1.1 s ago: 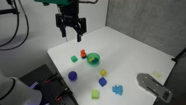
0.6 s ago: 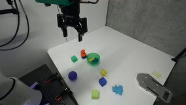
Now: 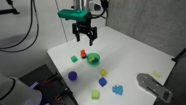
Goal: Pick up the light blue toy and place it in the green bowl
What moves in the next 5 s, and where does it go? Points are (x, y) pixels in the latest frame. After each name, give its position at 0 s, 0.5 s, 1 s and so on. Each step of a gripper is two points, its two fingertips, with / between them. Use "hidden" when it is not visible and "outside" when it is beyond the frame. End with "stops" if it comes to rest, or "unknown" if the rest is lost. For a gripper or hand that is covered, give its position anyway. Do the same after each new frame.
gripper: (90, 46)/(79, 42) (100, 57)/(90, 52) (107, 66)/(99, 58) (115, 74)/(108, 65) (119, 81)/(113, 71) (119, 82)/(114, 72) (119, 87)/(114, 77) (121, 93)/(117, 82) (120, 95)/(117, 85) (118, 94)/(115, 85) (116, 94)/(114, 87)

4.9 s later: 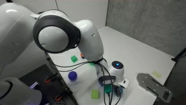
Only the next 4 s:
light blue toy: (118, 90) (119, 84) (115, 68) (103, 59) (95, 55) (92, 57) stops
gripper: (117, 95)/(114, 86) (117, 88)/(115, 84) (113, 72)/(111, 69) (100, 63)/(98, 60) (93, 58)/(91, 55) (93, 58)/(89, 53) (97, 55)/(92, 48) (100, 50)/(93, 43) (96, 46)/(86, 39)

